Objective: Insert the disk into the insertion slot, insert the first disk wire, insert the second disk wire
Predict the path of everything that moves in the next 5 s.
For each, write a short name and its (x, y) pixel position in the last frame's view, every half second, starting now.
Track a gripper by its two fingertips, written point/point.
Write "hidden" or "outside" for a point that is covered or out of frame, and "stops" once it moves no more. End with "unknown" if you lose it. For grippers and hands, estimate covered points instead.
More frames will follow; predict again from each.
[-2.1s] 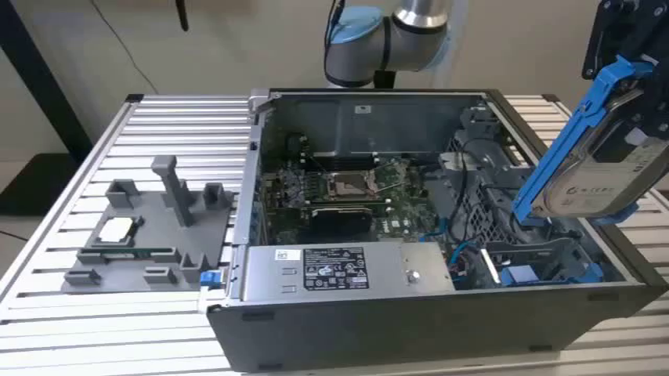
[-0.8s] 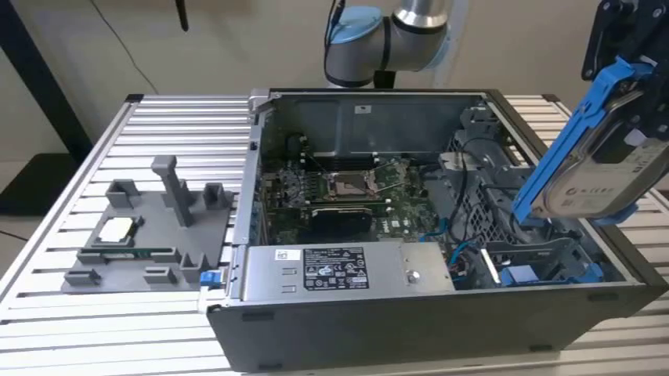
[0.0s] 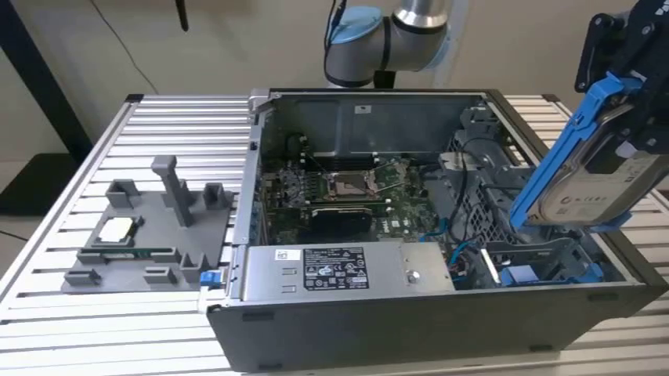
hard disk in blue caddy: (593, 163) (587, 170) (582, 178) (577, 185) (573, 192) (569, 199) (565, 204) (562, 209) (559, 213) (557, 218) (553, 222)
gripper: (580, 153)/(597, 170) (575, 160)/(592, 177) (571, 167)/(586, 184) (566, 174)/(581, 192) (561, 180)/(576, 197) (557, 186)/(571, 203) (555, 190)/(568, 208) (553, 194)/(567, 212) (550, 199)/(564, 216) (547, 203)/(560, 221) (543, 207)/(555, 225)

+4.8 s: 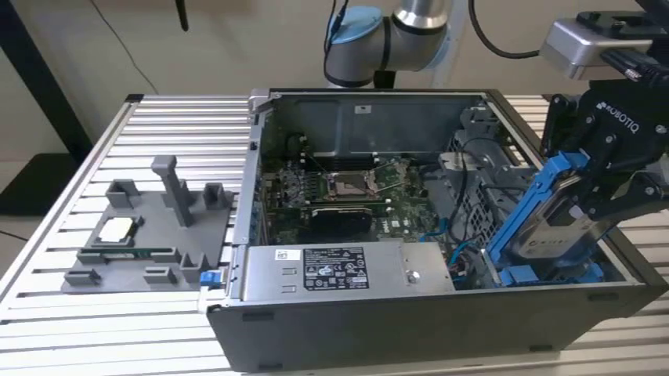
hard disk in blue caddy: (555, 220) (551, 225) (548, 228) (545, 232) (542, 238) (537, 248) (532, 258) (527, 269) (522, 279) stops
gripper: (545, 206)/(557, 223) (541, 209)/(552, 227) (536, 214)/(548, 231) (533, 219)/(544, 236) (532, 220)/(543, 238) (532, 213)/(548, 237) (539, 203)/(555, 227) (538, 197)/(554, 220) (537, 191)/(552, 214) (537, 187)/(553, 209) (534, 183)/(548, 204)

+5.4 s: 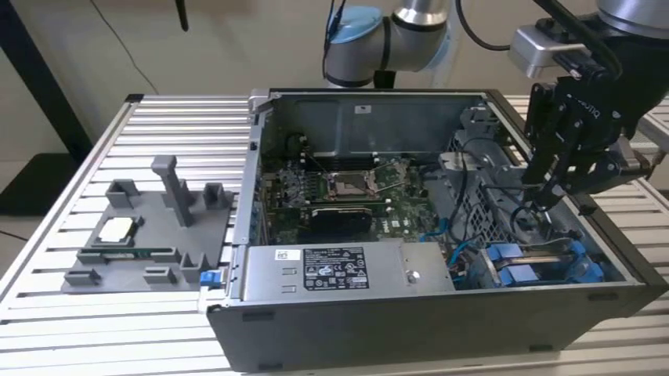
black disk wire: (508, 189) (508, 189) (508, 189) (508, 189) (509, 191) (510, 194) (512, 196) (515, 200) (518, 203) (521, 205) (524, 207)
gripper: (530, 182)/(544, 202) (528, 182)/(542, 202) (529, 185)/(539, 199) (531, 189)/(536, 195) (533, 192)/(537, 198) (535, 197)/(539, 203) (540, 201)/(545, 208) (545, 206)/(550, 213) (549, 211)/(553, 217) (552, 215)/(557, 221) (556, 220)/(561, 226)

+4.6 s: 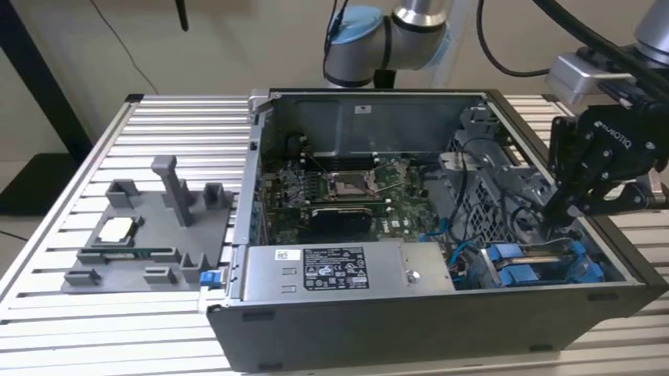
gripper: (553, 216)/(558, 222) (557, 221)/(562, 227) (560, 226)/(565, 232) (558, 231)/(562, 237) (555, 235)/(560, 242) (553, 235)/(558, 241) (554, 235)/(559, 242) (554, 236)/(559, 242) (555, 236)/(559, 243) stops

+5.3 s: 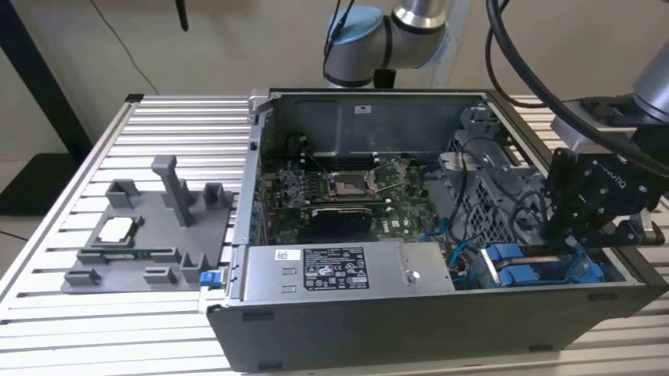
gripper: (551, 241)/(556, 248) (553, 235)/(561, 247) (557, 229)/(566, 241) (562, 223)/(571, 235) (567, 216)/(576, 228) (572, 210)/(581, 222) (573, 209)/(582, 221) (580, 209)/(589, 220) (589, 208)/(599, 220) (591, 204)/(601, 216) (588, 199)/(597, 211)

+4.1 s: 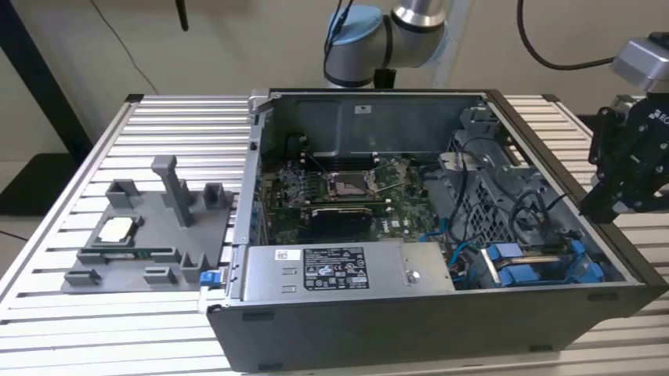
black disk wire: (550, 210) (550, 210) (550, 210) (550, 210) (548, 206) (546, 204) (545, 203) (542, 202) (540, 202) (536, 202) (530, 202)
gripper: (590, 208)/(600, 219) (590, 203)/(600, 214) (587, 200)/(596, 211) (583, 198)/(592, 210) (578, 192)/(586, 204) (577, 194)/(584, 206) (578, 197)/(582, 203) (579, 198)/(581, 202) (574, 197)/(577, 201) (567, 196)/(570, 201) (556, 198)/(558, 202)

